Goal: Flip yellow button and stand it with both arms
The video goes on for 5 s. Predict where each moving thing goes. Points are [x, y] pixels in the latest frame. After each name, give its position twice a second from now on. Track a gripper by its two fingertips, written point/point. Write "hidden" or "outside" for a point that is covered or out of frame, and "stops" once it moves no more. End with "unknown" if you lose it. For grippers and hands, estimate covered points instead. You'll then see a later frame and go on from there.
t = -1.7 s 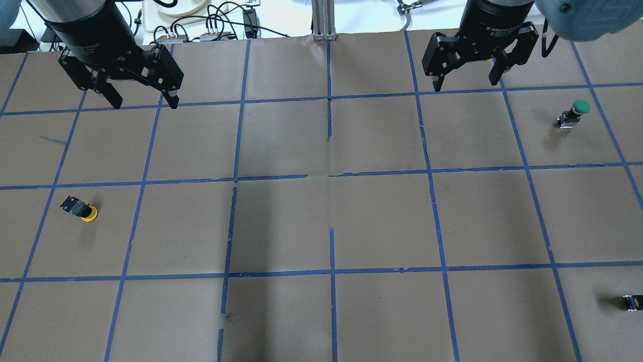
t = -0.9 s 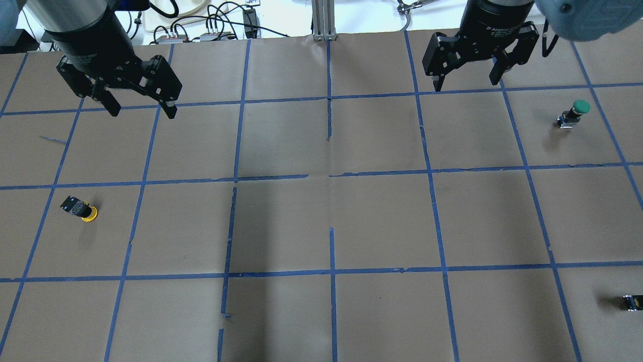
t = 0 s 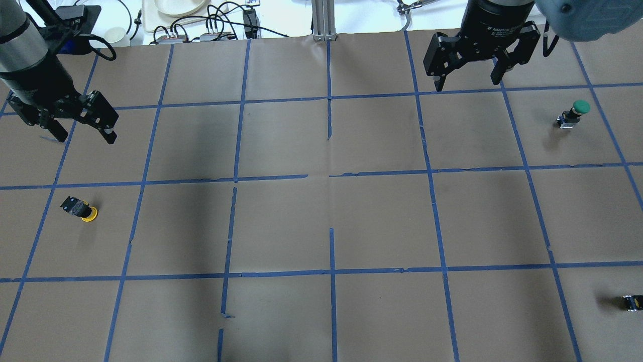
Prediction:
yellow push button: [79, 209] [79, 209] [79, 209] [79, 209] [79, 209] [80, 207] [81, 205] [88, 199] [149, 156] [227, 124] [271, 98]
robot's left gripper: [65, 138]/[111, 140] [50, 158]/[89, 166] [41, 184]/[74, 195] [47, 187]/[76, 201] [59, 194]/[82, 209] [64, 197]/[84, 212] [70, 202]/[78, 208] [75, 193]/[84, 199] [136, 151]/[147, 156] [219, 118]/[231, 118] [284, 89]/[293, 79]
robot's right gripper: [439, 87]/[491, 82] [439, 87]/[491, 82] [440, 88]/[492, 82] [439, 89]/[491, 84] [439, 90]/[490, 85] [439, 90]/[490, 84] [439, 90]/[490, 84] [439, 90]/[490, 85] [441, 89]/[492, 84] [491, 76]/[544, 71] [567, 77]/[616, 72]

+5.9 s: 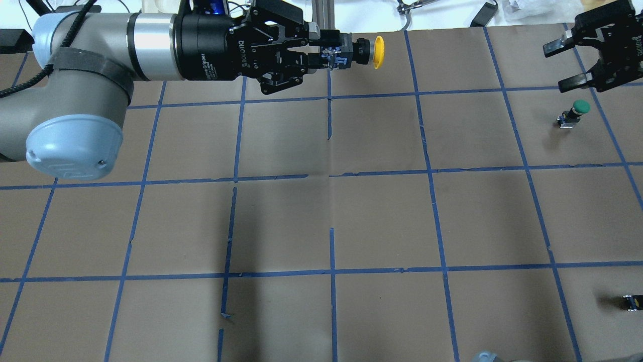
yellow push button: [351, 51] [355, 30] [357, 21] [358, 18] stops
robot's left gripper: [340, 62]/[343, 43] [345, 39]/[345, 16] [349, 34]/[348, 10] stops
robot's right gripper: [543, 54]/[558, 87] [490, 56]/[504, 98] [462, 41]/[480, 94] [459, 21]/[477, 77] [476, 24]/[484, 77] outside/[471, 56] outside/[447, 32] outside/[416, 29] outside/[394, 41] outside/[380, 47] outside/[377, 46]

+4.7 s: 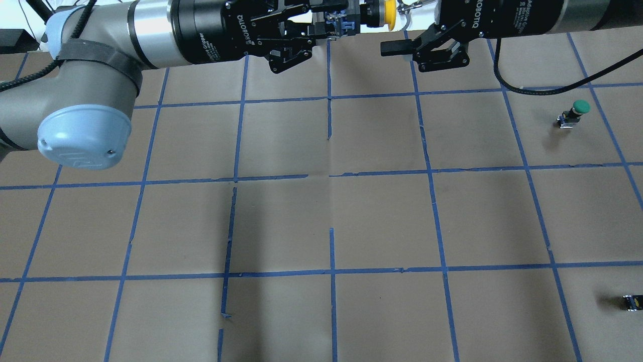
yellow push button: [359, 14] [359, 15] [359, 16] [359, 16] [360, 18] [385, 80] [440, 151] [504, 190] [559, 195] [597, 195] [603, 187]
robot's left gripper: [350, 28]/[350, 5] [350, 29]/[350, 5] [351, 29]/[350, 5] [350, 30]/[350, 5] [340, 47]/outside [307, 41]/outside [278, 70]/[297, 23] [226, 109]/[259, 80] [185, 120]/[226, 99] [140, 120]/[190, 115] [116, 115]/[167, 116]
robot's right gripper: outside/[378, 46] outside/[375, 43] outside/[371, 33] outside/[369, 28] outside/[369, 28] [380, 65]/[388, 87] [436, 140]/[450, 145] [497, 183]/[508, 177] [568, 201]/[574, 190] [604, 195]/[606, 180] [605, 191]/[606, 176]

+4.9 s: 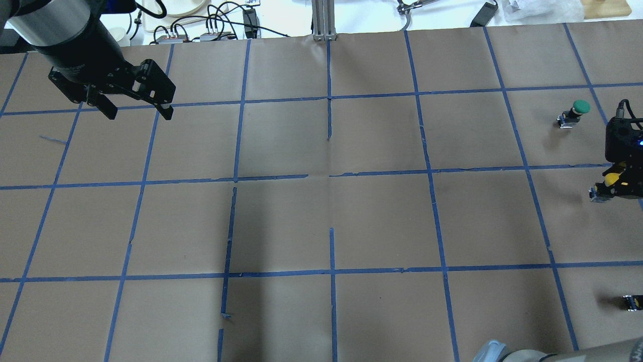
robot's left gripper: [118, 115]/[169, 116] [115, 119]/[167, 120] [117, 121]/[169, 122] [118, 122]/[170, 123] [118, 121]/[170, 123] [117, 122]/[169, 124] [117, 122]/[169, 124] [117, 122]/[169, 124] [118, 122]/[170, 124] [110, 119]/[163, 121] [103, 103]/[157, 105]
robot's right gripper: [607, 192]/[608, 177] [605, 191]/[604, 175] [603, 195]/[602, 180] [608, 199]/[606, 170] [624, 163]/[626, 129] [596, 101]/[609, 70] [474, 82]/[507, 58] [407, 91]/[455, 78] [398, 83]/[449, 84] [403, 76]/[456, 78] [412, 93]/[468, 95]

